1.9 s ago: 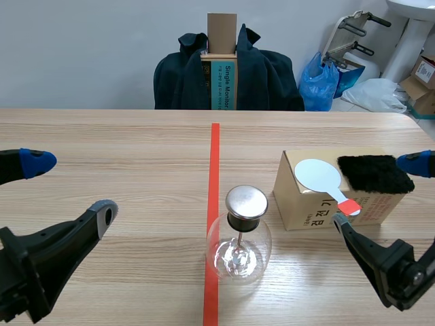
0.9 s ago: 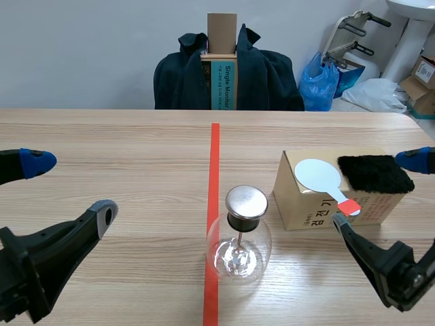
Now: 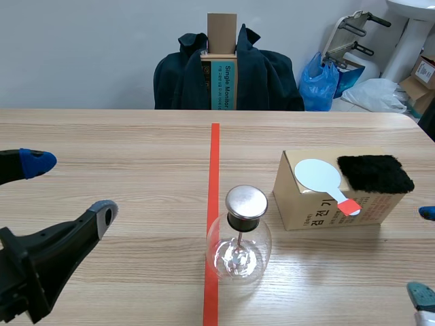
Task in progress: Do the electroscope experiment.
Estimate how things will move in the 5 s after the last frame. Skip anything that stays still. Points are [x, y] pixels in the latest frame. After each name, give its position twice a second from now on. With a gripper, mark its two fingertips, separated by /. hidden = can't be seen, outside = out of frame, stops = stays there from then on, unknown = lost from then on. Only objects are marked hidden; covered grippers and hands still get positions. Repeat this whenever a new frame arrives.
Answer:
white paddle with red-taped handle: [324, 182] [324, 182] [324, 182] [324, 182] [324, 182] [324, 182] [322, 175] [406, 51] [390, 49] [350, 78] [309, 106]
robot's left gripper: [48, 162]/[104, 200] [48, 162]/[103, 200] [48, 162]/[103, 200] [48, 162]/[103, 200] [48, 162]/[103, 200] [48, 162]/[103, 200] [48, 162]/[103, 200] [53, 177]/[105, 219] [81, 235]/[81, 235] [151, 258]/[151, 258] [193, 262]/[193, 262]
robot's right gripper: [410, 287]/[423, 219] [367, 240]/[377, 184] [336, 231]/[346, 177] [336, 234]/[343, 181] [343, 218]/[348, 186] [345, 205]/[345, 200] [345, 193]/[345, 192] [420, 117]/[421, 115] outside outside [344, 128]/[345, 127]

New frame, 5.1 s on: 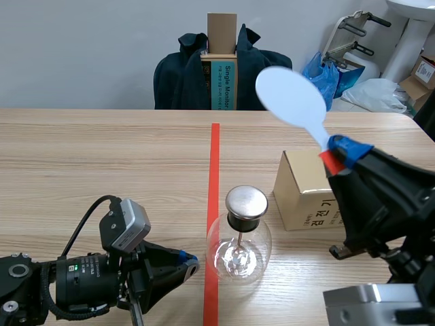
white paddle with red-taped handle: [301, 112] [284, 140] [267, 168] [260, 180] [261, 182] [278, 175] [295, 167] [270, 182] [256, 193] [272, 180] [314, 152]
robot's right gripper: [330, 151]/[331, 150] [319, 180]/[320, 179] [297, 196]/[297, 195] [285, 213]/[286, 212] [281, 220]/[282, 219] [307, 194]/[307, 194] [327, 185]/[327, 184] [294, 207]/[295, 206] [282, 223]/[282, 222] [290, 212]/[290, 211] [336, 175]/[337, 174]

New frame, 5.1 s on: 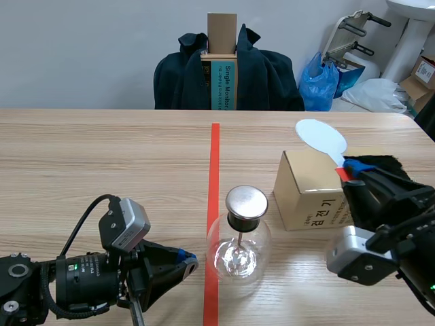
white paddle with red-taped handle: [326, 145] hidden hidden hidden [419, 128] [391, 171] [395, 173] [399, 175] [389, 175] [381, 176] [387, 176]
robot's left gripper: [192, 260]/[192, 260] [192, 260]/[192, 260] [169, 259]/[169, 259] [108, 232]/[108, 232] [92, 194]/[121, 271] stops
robot's right gripper: [346, 169]/[347, 168] outside outside outside outside [406, 189]/[407, 188] [392, 202]/[392, 201] [410, 198]/[410, 197] [381, 201]/[381, 200] [394, 201]/[395, 200] [397, 200]/[397, 199]

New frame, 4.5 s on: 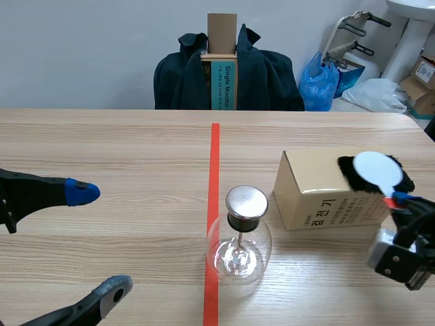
white paddle with red-taped handle: [381, 176] [387, 176] [392, 176] [390, 176] [378, 177] [389, 177] [432, 74] hidden hidden hidden hidden
robot's left gripper: [92, 196]/[120, 272] [92, 196]/[120, 272] [90, 193]/[120, 267] [90, 193]/[120, 267] [90, 193]/[120, 267] [90, 193]/[120, 267] [90, 194]/[120, 268] [90, 195]/[120, 269] [103, 238]/[103, 238] [156, 259]/[156, 259] [181, 253]/[181, 253]
robot's right gripper: [394, 201]/[395, 200] [397, 200]/[397, 199] [381, 202]/[381, 201] [407, 203]/[407, 202] [395, 202]/[396, 201] [402, 200]/[402, 199] outside outside outside outside [385, 44]/[387, 42]

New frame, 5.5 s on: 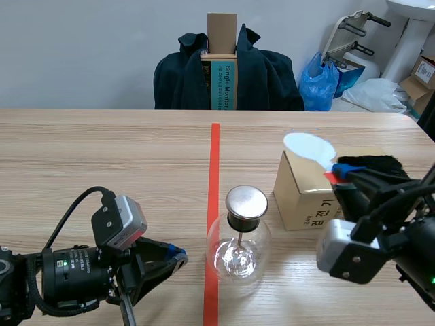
white paddle with red-taped handle: [315, 153] [293, 170] [270, 188] [257, 206] [278, 194] [310, 177] [305, 179] [269, 196] [263, 201] [294, 183] [302, 177]
robot's right gripper: [332, 176]/[332, 175] [313, 190]/[314, 189] [296, 215]/[296, 214] [288, 232]/[288, 231] [296, 223]/[296, 222] [336, 199]/[336, 198] [325, 203]/[325, 202] [298, 221]/[298, 220] [288, 231]/[288, 230] [312, 208]/[313, 207] [357, 188]/[357, 187]

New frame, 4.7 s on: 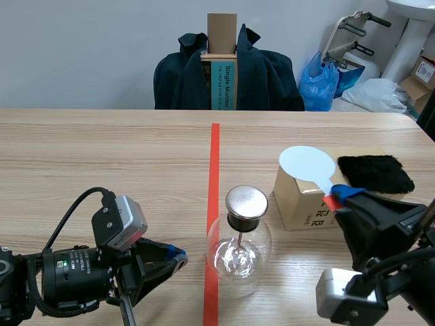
white paddle with red-taped handle: [313, 172] [295, 181] [278, 190] [269, 196] [267, 198] [276, 193] [299, 181] [314, 173] [293, 183] [272, 193] [272, 192]
robot's right gripper: [333, 196]/[333, 195] [354, 189]/[355, 188] [308, 211]/[309, 210] [296, 223]/[296, 222] [295, 223]/[296, 222] [295, 223]/[296, 222] [301, 218]/[301, 217] [347, 191]/[347, 190] [332, 197]/[332, 196] [299, 218]/[300, 217] [293, 225]/[293, 224]

